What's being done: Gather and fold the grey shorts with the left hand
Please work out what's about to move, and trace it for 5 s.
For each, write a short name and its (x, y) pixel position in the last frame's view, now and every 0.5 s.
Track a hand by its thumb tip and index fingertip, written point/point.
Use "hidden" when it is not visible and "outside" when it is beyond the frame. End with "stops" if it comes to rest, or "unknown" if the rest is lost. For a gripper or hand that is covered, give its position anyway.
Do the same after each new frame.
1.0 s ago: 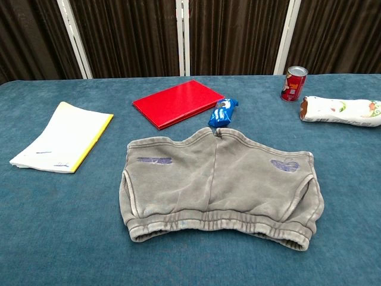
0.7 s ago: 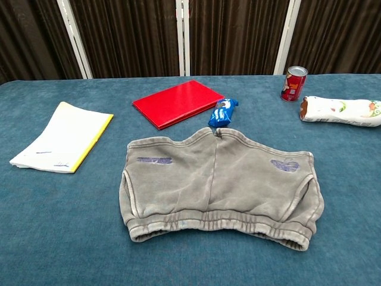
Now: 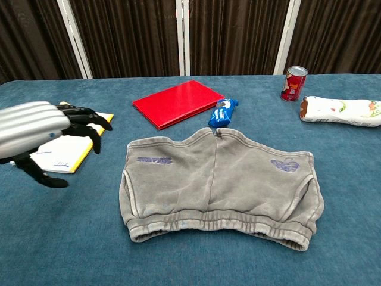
grey shorts: (221, 187) (221, 187) (221, 187) (221, 187) (221, 186) (222, 186) (207, 185) (147, 185) (89, 192) (81, 195) (98, 197)
left robot hand: (67, 184)/(97, 153) (92, 211)/(125, 187) (115, 212)/(147, 189) (125, 210)/(152, 194) (131, 203)/(149, 194) (135, 199)/(148, 192) (116, 192)/(127, 185) (50, 184)/(60, 177) outside outside (86, 194)/(97, 194)

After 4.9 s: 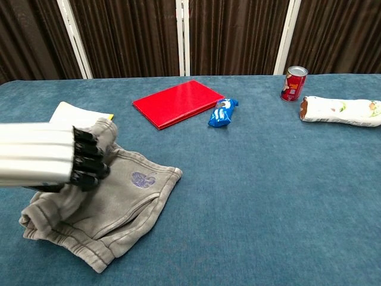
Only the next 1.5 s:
grey shorts: (95, 197) (107, 201) stops
left robot hand: (76, 190)/(87, 188) (124, 207)/(137, 219) (135, 216)/(192, 220) (120, 132)/(183, 48)

